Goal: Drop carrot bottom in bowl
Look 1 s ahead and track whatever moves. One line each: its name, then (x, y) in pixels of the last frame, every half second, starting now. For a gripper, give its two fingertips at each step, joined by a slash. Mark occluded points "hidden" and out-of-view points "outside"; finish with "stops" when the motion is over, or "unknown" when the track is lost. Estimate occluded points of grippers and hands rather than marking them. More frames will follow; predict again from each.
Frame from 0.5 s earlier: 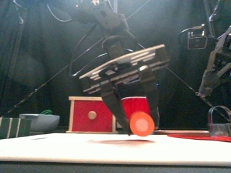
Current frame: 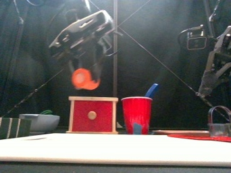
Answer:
orange toy carrot piece: (85, 79) (45, 92) (38, 106)
left gripper: (77, 88)/(96, 82) (39, 97)/(52, 95) (31, 108)/(44, 108)
right gripper: (199, 95)/(202, 96) (197, 94)/(201, 95) (190, 84)/(194, 86)

